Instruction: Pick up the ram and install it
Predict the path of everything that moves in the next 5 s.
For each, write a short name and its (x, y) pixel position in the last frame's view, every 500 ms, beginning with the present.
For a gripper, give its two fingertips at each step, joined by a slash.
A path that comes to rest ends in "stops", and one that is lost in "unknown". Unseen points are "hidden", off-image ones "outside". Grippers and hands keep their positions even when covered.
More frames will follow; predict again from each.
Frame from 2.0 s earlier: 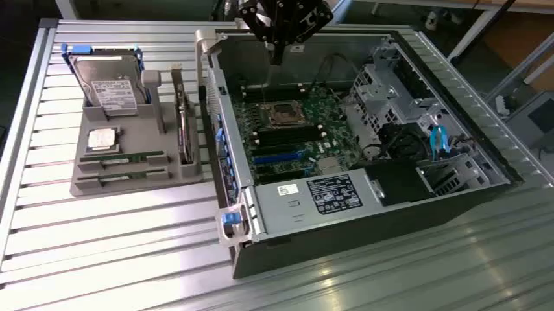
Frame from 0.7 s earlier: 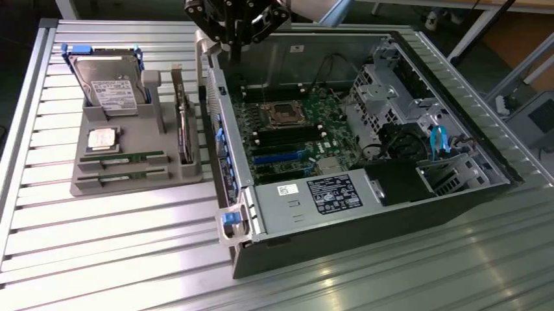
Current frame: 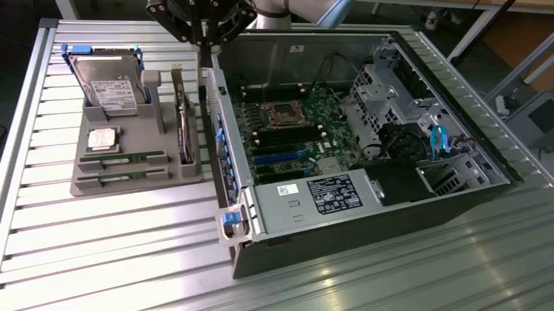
black two-finger gripper: (204, 67)/(209, 67) (186, 68)/(190, 68) (163, 69)/(168, 69) (138, 70)/(144, 70) (115, 72)/(120, 72) (105, 75)/(110, 75) stops

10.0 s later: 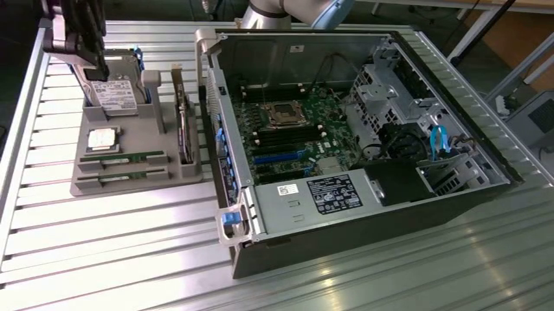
black two-finger gripper: (98, 80)/(99, 77) (97, 80)/(98, 77) (97, 80)/(98, 77) (97, 80)/(98, 77) (97, 80)/(98, 77) (97, 83)/(99, 75) (98, 88)/(101, 75) (103, 100)/(105, 86) (106, 108)/(108, 95) (109, 114)/(111, 101) (112, 121)/(113, 108)

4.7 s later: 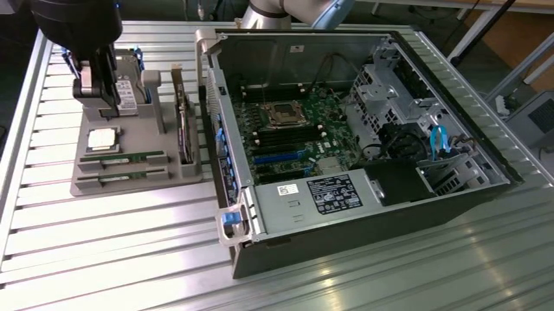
black two-finger gripper: (110, 117)/(112, 104) (113, 124)/(114, 111) (116, 131)/(117, 118) (118, 136)/(119, 123) (121, 141)/(122, 129) (122, 143)/(123, 131) (123, 146)/(124, 133) (124, 149)/(125, 137) (123, 157)/(124, 144) (123, 162)/(124, 149) (124, 165)/(125, 152)

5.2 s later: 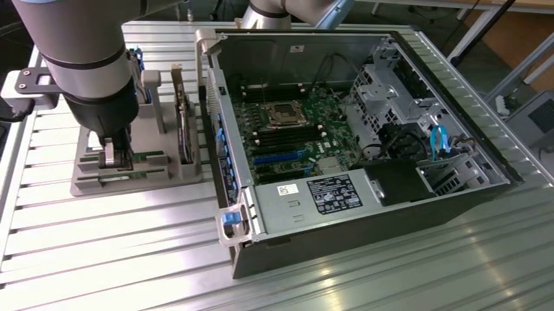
black two-finger gripper: (126, 169)/(126, 156) (127, 172)/(128, 159) (128, 175)/(129, 162) (129, 178)/(130, 165) (130, 179)/(131, 166) (131, 179)/(132, 167) (132, 180)/(132, 168) (132, 181)/(133, 168) stops

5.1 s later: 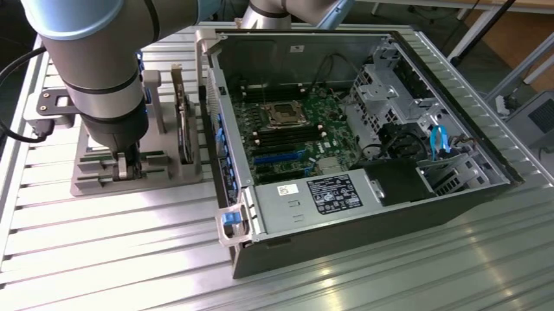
green RAM stick: (122, 177) (122, 176) (121, 175) (121, 175) (118, 168) (115, 161) (113, 155) (109, 148) (106, 143) (103, 136) (101, 133)
black two-finger gripper: (133, 176)/(133, 173) (133, 175)/(133, 172) (133, 174)/(133, 170) (132, 173)/(132, 169) (130, 166)/(130, 162) (127, 158)/(127, 155) (126, 152)/(126, 149) (124, 146)/(124, 142) (121, 140)/(121, 136) (119, 134)/(119, 130) (118, 130)/(118, 127)

